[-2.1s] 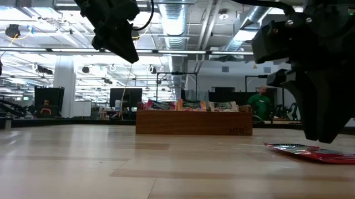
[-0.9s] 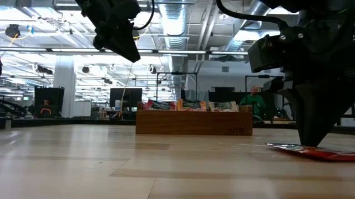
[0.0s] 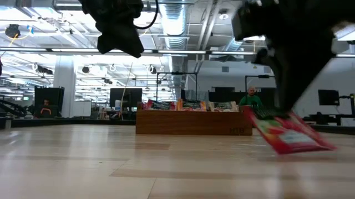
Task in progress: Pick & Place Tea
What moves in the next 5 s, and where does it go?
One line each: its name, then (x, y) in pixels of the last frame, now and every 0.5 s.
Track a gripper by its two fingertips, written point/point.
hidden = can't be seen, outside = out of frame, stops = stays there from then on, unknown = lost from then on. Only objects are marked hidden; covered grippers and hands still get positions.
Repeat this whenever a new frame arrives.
red tea packet: (288, 131) (206, 74) (194, 65) (182, 57) (171, 57) (164, 71) (163, 85) (162, 102) (160, 108) (156, 113) (157, 112)
robot's left gripper: (141, 56)/(143, 52) (151, 35)/(152, 27) (160, 41)/(161, 33) (170, 40)/(171, 32) (170, 39)/(170, 39) (162, 57)/(162, 57) (159, 73)/(159, 73) (160, 86)/(160, 86) (159, 94)/(159, 94) (154, 99)/(154, 99) (155, 98)/(155, 98)
robot's right gripper: (288, 113)/(288, 113) (224, 64)/(224, 64) (194, 46)/(194, 46) (192, 46)/(192, 46) (191, 46)/(191, 46) (203, 48)/(202, 49) (237, 44)/(236, 45) (244, 36)/(243, 38) (244, 37)/(244, 38) (243, 36)/(242, 37) (240, 34)/(239, 36)

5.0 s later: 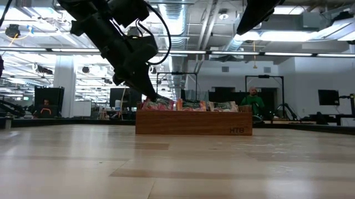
robot's left gripper: (155, 98)/(155, 98) (155, 98)/(156, 97) (158, 77)/(161, 75) (166, 85)/(169, 84) (160, 98)/(163, 98) (151, 103)/(154, 103) (151, 95)/(154, 96) (152, 46)/(155, 43) (112, 18)/(113, 10) (100, 42)/(101, 33) (98, 48)/(99, 40)
robot's right gripper: (240, 34)/(239, 36) (239, 34)/(239, 35) (239, 33)/(239, 35) (238, 33)/(238, 35) (238, 33)/(237, 35) (237, 34)/(237, 36) (237, 34)/(236, 36) (254, 30)/(253, 32) outside/(284, 0) (312, 24)/(310, 29) (316, 44)/(315, 49)

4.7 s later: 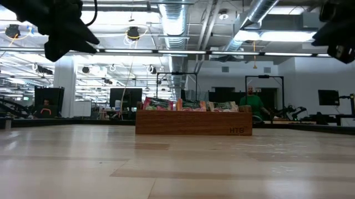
robot's left gripper: (98, 50)/(100, 43) (106, 22)/(105, 10) outside (79, 23)/(71, 10) (82, 34)/(74, 23) (83, 34)/(76, 23) (84, 35)/(77, 24) (86, 31)/(79, 20) stops
robot's right gripper: (314, 38)/(313, 43) (316, 40)/(315, 45) outside outside/(333, 5) (354, 9)/(343, 16) (321, 32)/(314, 37) (314, 33)/(307, 37) stops

